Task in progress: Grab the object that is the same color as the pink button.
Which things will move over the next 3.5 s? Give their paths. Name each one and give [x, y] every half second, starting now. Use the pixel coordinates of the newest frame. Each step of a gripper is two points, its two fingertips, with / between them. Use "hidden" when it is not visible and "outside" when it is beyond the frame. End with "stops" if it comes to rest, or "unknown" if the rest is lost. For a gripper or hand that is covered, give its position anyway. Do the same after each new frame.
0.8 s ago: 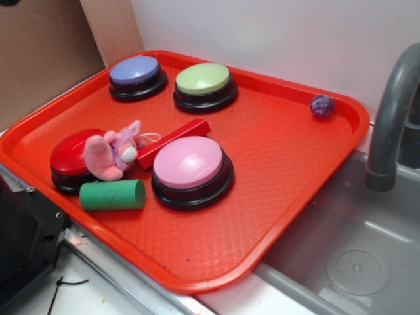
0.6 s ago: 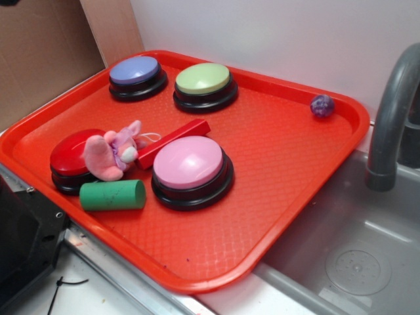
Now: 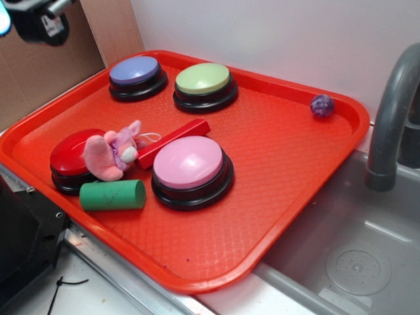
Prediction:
pink plush bunny: [112, 153] [112, 153] [112, 153] [112, 153] [116, 155] [114, 137] [111, 92] [107, 24]
robot's right gripper: [6, 31]/[51, 38] [42, 91]/[102, 83] [71, 133]/[130, 119] [82, 162]/[139, 148] [95, 166]/[135, 156] [100, 166]/[127, 160] [94, 94]/[119, 91] [85, 12]/[106, 12]

